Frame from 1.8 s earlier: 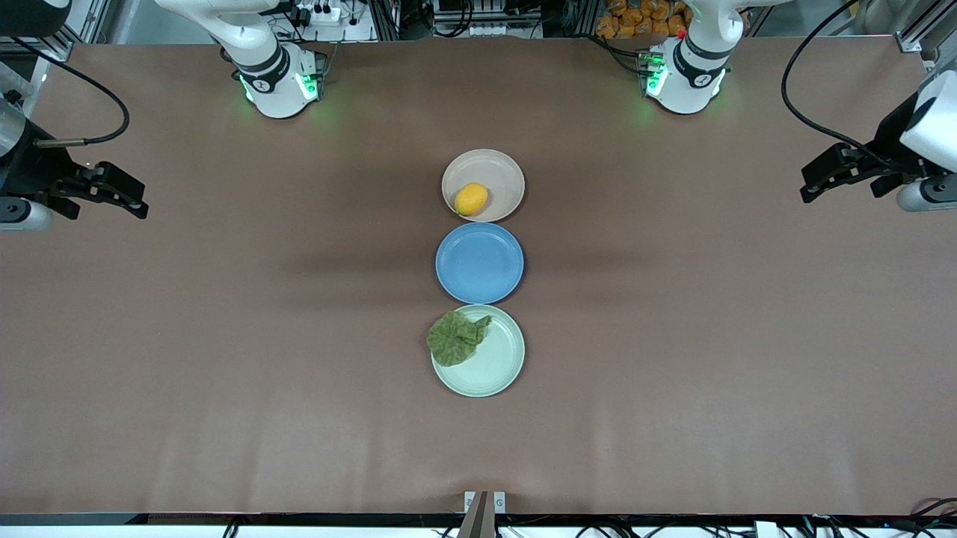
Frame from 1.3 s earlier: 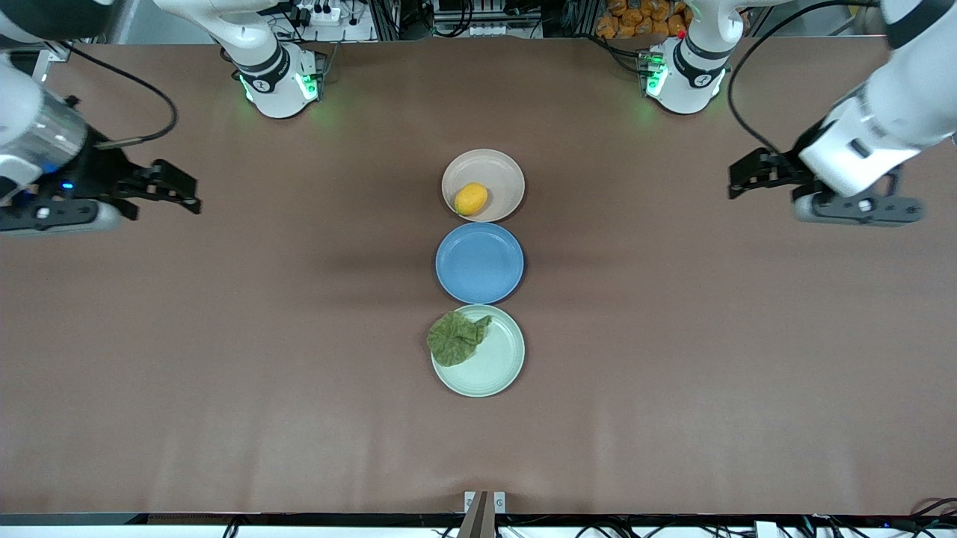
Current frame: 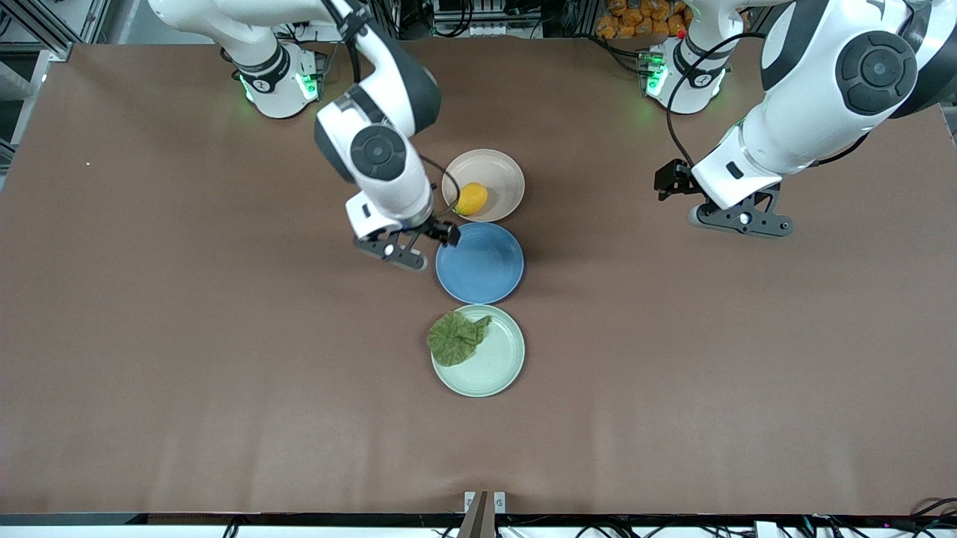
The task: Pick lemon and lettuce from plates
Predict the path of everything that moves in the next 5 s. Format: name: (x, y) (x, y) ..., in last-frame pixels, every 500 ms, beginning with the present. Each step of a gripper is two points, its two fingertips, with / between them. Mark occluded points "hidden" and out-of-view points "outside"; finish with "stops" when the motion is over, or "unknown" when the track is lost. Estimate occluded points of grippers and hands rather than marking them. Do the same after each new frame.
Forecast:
robot's right gripper: (403, 227)/(444, 242) (400, 269)/(441, 284) (410, 299)/(449, 314) (414, 314)/(451, 329) (418, 322)/(454, 336) (422, 325)/(453, 337) (433, 331)/(444, 335) (436, 334)/(438, 334) stops

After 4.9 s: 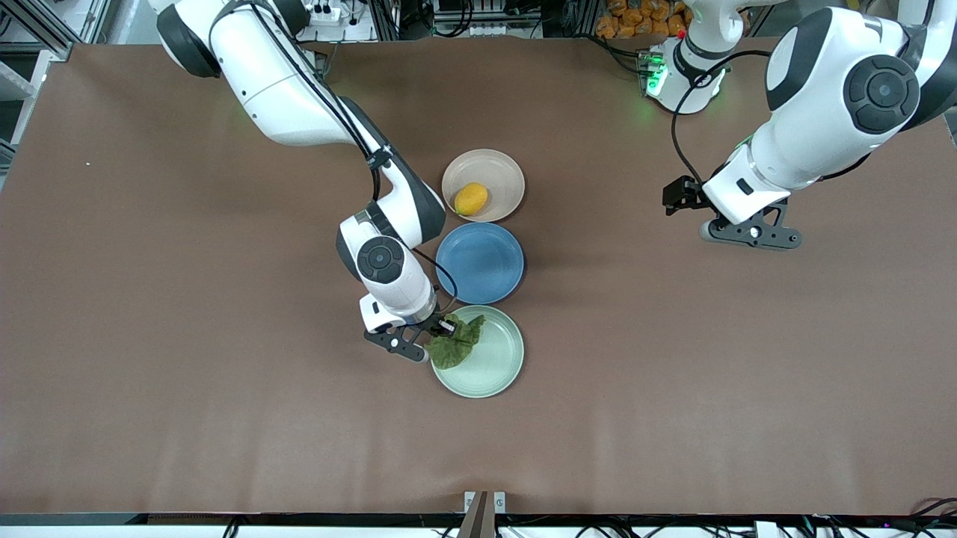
green lettuce leaf: (453, 341) (434, 342) (353, 330) (269, 321) (256, 320) (266, 322) (264, 333) (260, 342) stops
robot's left gripper: (671, 211)/(722, 218) (673, 212)/(724, 219) (635, 201)/(686, 207) (535, 182)/(583, 181) (463, 190)/(505, 183) (448, 200)/(486, 197) (440, 186)/(478, 190) (451, 197)/(487, 206) (452, 196)/(487, 206) (457, 198)/(484, 206) (452, 202)/(479, 209)
robot's right gripper: (434, 333)/(435, 333) (421, 337)/(421, 337) (342, 326)/(342, 327) (250, 316)/(250, 317) (235, 314)/(235, 314) (246, 311)/(248, 312) (228, 306)/(250, 309) (186, 295)/(221, 296) (136, 264)/(182, 263) (99, 219)/(153, 223) (101, 208)/(157, 214)

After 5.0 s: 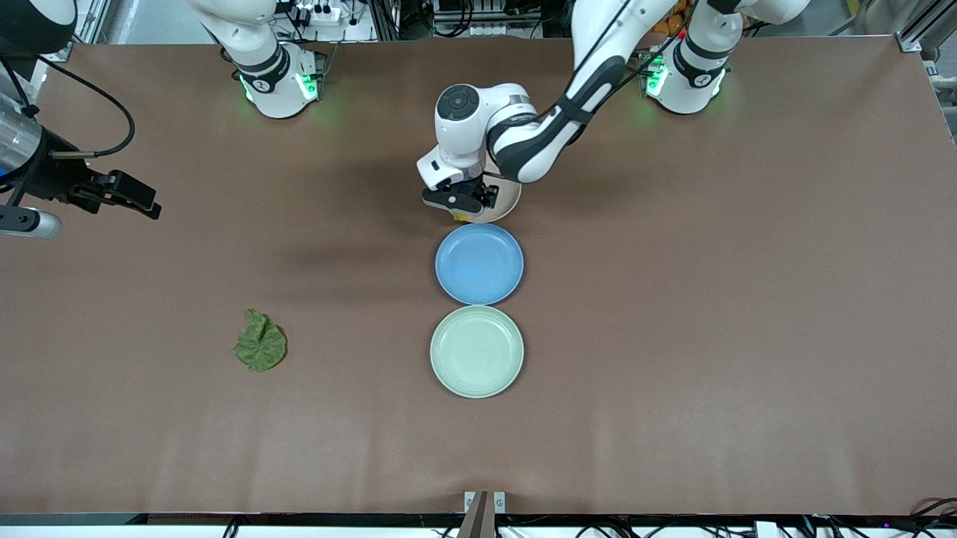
yellow lemon: (467, 205) hidden (661, 335) (677, 340) (695, 345) (701, 348) stops
robot's left gripper: (453, 202)/(479, 209) (501, 218)/(533, 226) (632, 316)/(664, 326) (684, 347)/(715, 354) (689, 348)/(727, 355) (713, 366)/(761, 375) (764, 332)/(823, 337) (791, 288)/(855, 292) (809, 254)/(874, 256) (820, 227)/(886, 228) (814, 216)/(880, 218)
robot's right gripper: (101, 208)/(157, 214) (100, 207)/(157, 212) (73, 206)/(129, 214) (63, 205)/(121, 212) (63, 214)/(121, 221) (61, 217)/(120, 224) (56, 219)/(115, 226) (62, 220)/(122, 227) stops

